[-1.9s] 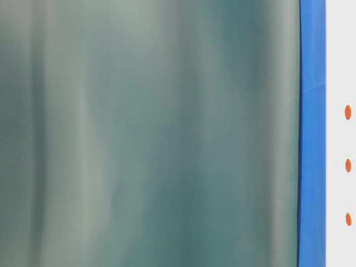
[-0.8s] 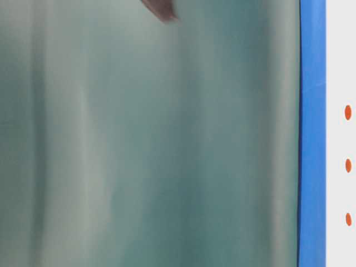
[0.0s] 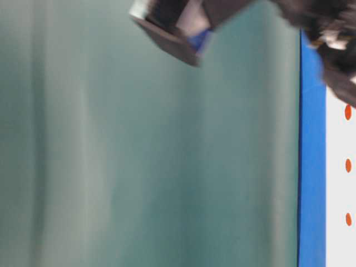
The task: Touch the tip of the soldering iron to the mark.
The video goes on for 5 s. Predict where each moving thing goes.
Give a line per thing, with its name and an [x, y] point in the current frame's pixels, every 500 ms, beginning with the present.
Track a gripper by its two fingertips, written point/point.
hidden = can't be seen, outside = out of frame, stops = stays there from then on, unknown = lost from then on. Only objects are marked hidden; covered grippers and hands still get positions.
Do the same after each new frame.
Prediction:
red-handled soldering iron: hidden hidden hidden [288, 142] [242, 133] [230, 129] [234, 128] [253, 116] [264, 110] [263, 111] [281, 112]
black robot gripper: outside outside outside [320, 108]/[307, 118] [269, 100]/[261, 111] [250, 107]/[244, 114] [247, 115]/[242, 118] [265, 101]/[260, 105] [274, 92]/[270, 97] [274, 93]/[269, 98] [290, 95]/[286, 100]

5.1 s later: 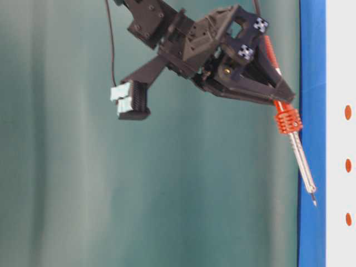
red-handled soldering iron: [286, 112] [315, 122] [321, 125] [322, 126] [322, 126] [322, 123] [239, 117] [235, 102] [239, 65] [239, 63] [262, 65]
black robot gripper: [295, 95]/[290, 101] [325, 104]/[320, 110] [332, 106]/[326, 112] [333, 107]/[328, 113] [333, 107]/[328, 113] [333, 104]/[328, 110] [250, 103]/[244, 108] [246, 88]/[241, 93] [249, 49]/[244, 56] [250, 47]/[245, 53] [272, 48]/[267, 55]

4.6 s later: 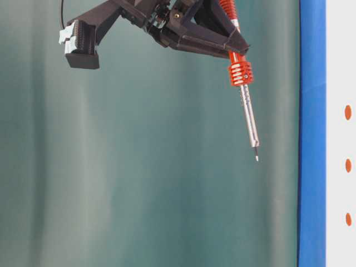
red-handled soldering iron: [239, 63] [268, 66] [297, 68] [321, 71] [322, 71] [322, 71] [322, 71] [292, 73] [243, 76] [237, 33] [237, 20]
black robot gripper: [250, 46]/[245, 53] [278, 49]/[273, 56] [307, 52]/[301, 59] [332, 52]/[327, 60] [333, 52]/[328, 60] [333, 52]/[328, 60] [334, 52]/[328, 60] [304, 55]/[299, 62] [254, 60]/[249, 67] [247, 16]/[243, 24] [247, 3]/[243, 11]

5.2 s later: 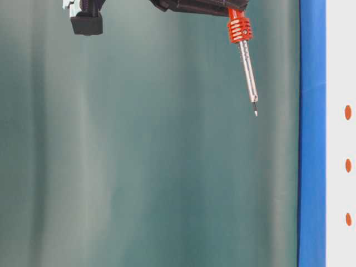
red-handled soldering iron: [238, 19] [273, 16] [312, 19] [317, 18] [318, 19] [319, 19] [272, 21] [223, 21] [224, 6] [266, 25] [304, 41]
black robot gripper: [249, 2]/[244, 9] [282, 0]/[277, 6] [322, 1]/[317, 8] [327, 0]/[321, 8] [328, 0]/[322, 8] [329, 0]/[323, 8] [283, 3]/[277, 11] [235, 4]/[230, 12] outside outside outside

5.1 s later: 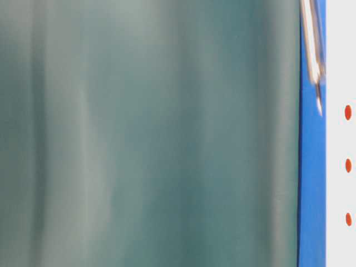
black robot gripper: outside outside outside outside outside outside outside [355, 134]/[342, 146] [319, 154]/[306, 156] [264, 130]/[255, 130] outside

